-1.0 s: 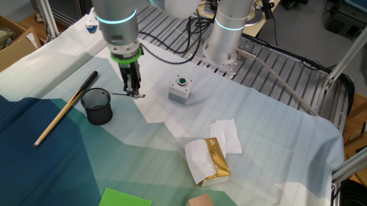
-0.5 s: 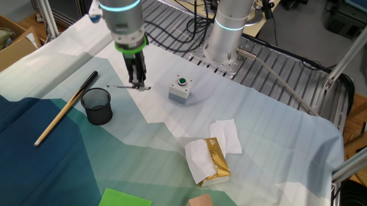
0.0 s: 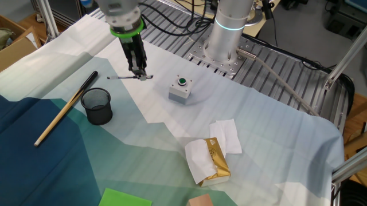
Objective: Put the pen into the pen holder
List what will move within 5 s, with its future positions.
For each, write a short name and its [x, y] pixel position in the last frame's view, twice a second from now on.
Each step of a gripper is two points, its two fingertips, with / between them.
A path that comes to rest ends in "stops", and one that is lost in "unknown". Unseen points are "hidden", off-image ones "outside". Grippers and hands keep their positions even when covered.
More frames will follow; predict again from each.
black and clear pen: [130, 77] [125, 82] [116, 89] [115, 89] [111, 92] [108, 94] [108, 94] [107, 97] stops
gripper: [142, 79]/[142, 77] [138, 83]/[138, 81] [127, 90]/[128, 88] [128, 90]/[128, 87] [127, 91]/[127, 88] [121, 93]/[121, 91] [120, 95]/[121, 93] [118, 96]/[118, 94] stops

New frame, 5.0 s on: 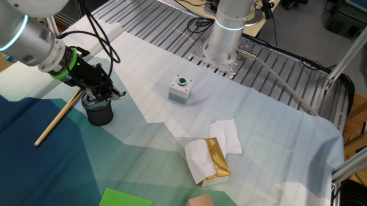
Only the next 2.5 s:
gripper: [118, 97]/[118, 94] [118, 99]/[118, 92] [120, 95]/[120, 85] [126, 85]/[125, 77] [126, 79]/[126, 79] [127, 79]/[127, 79]

